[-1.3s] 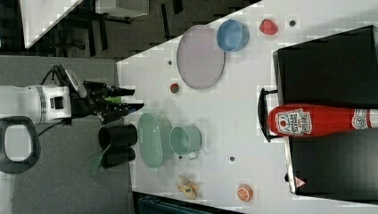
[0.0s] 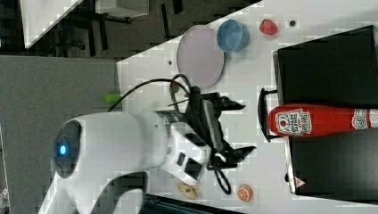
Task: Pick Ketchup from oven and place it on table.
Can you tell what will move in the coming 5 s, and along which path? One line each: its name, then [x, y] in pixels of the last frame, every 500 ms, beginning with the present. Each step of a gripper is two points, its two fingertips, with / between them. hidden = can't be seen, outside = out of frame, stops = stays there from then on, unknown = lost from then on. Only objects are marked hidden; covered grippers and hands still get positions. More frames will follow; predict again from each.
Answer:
red ketchup bottle: [324, 120] [324, 120] [325, 119] [282, 111] [225, 100] [181, 95] [163, 96] [190, 102] [217, 107] [238, 112] [238, 112]
black two-finger robot gripper: [246, 106]/[256, 147] [266, 104]/[275, 141] [287, 102]/[294, 135] [252, 96]/[259, 128] [201, 90]/[207, 120] [162, 89]/[170, 113] [146, 94]/[158, 110] [170, 96]/[181, 113] [194, 98]/[205, 117] [208, 99]/[219, 119] [183, 96]/[195, 118]

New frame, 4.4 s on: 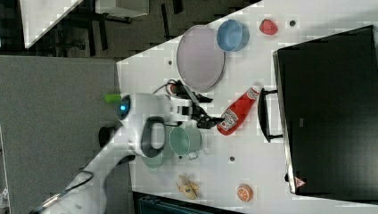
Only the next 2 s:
black two-finger robot gripper: [213, 99]/[224, 119] [188, 96]/[200, 118] [163, 94]/[175, 117] [140, 91]/[152, 116] [133, 92]/[145, 116]

